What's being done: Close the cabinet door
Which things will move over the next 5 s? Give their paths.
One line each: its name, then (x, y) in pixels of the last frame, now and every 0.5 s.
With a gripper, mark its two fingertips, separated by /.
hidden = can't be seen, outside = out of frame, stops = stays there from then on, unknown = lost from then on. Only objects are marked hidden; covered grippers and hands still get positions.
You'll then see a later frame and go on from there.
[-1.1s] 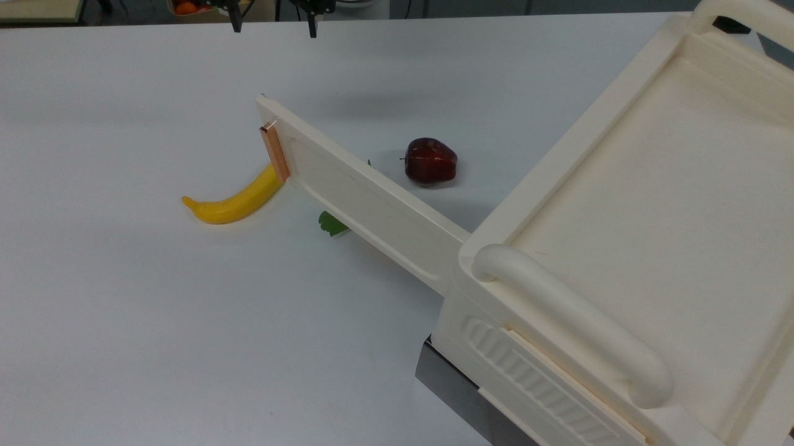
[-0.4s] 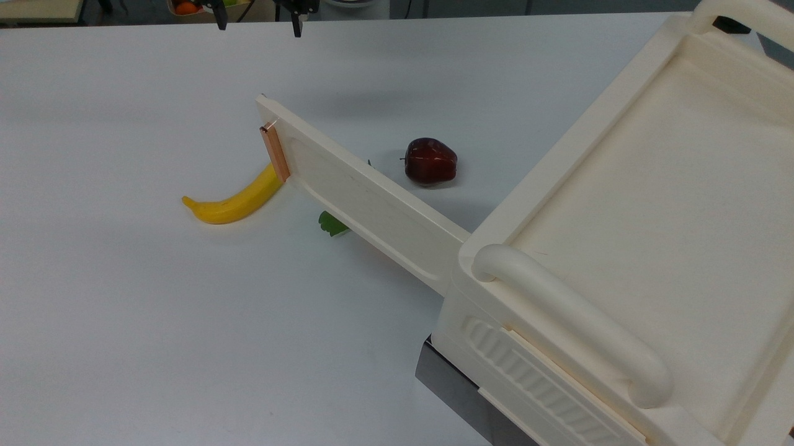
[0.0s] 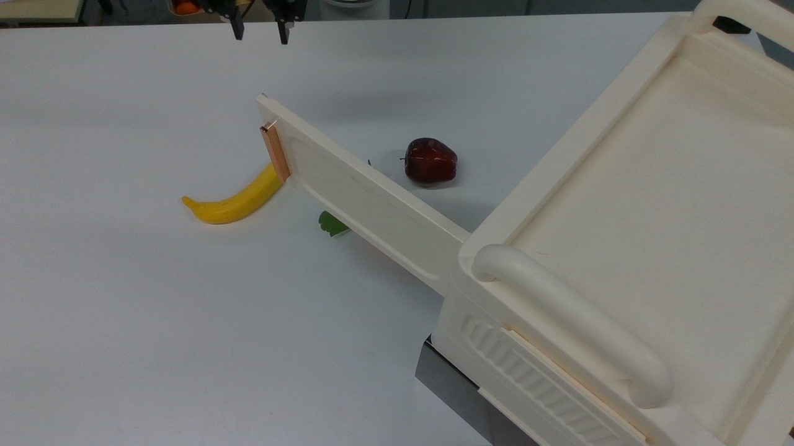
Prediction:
cream cabinet door: (365, 197) (365, 197) (365, 197) (365, 197) (365, 197) (383, 196) (432, 180) (484, 151) hidden hidden hidden
gripper: (242, 39)/(284, 43) (264, 49)/(265, 49) (241, 73)/(242, 73) (207, 79)/(207, 79) (228, 137)/(229, 137) (284, 169)/(285, 169) (392, 158)/(393, 158) (518, 114)/(519, 114) (530, 111)/(531, 111) (453, 124)/(454, 124) (328, 92)/(328, 92)

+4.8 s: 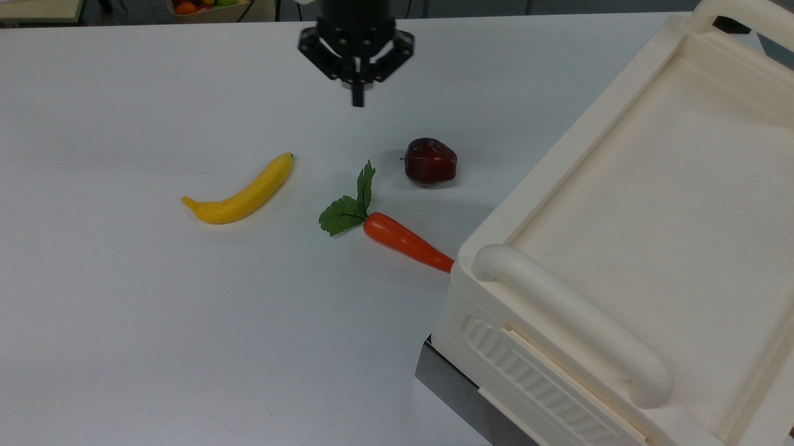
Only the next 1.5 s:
gripper: (361, 106)/(362, 106) (284, 54)/(285, 55) (250, 21)/(266, 23) (235, 12)/(303, 20)

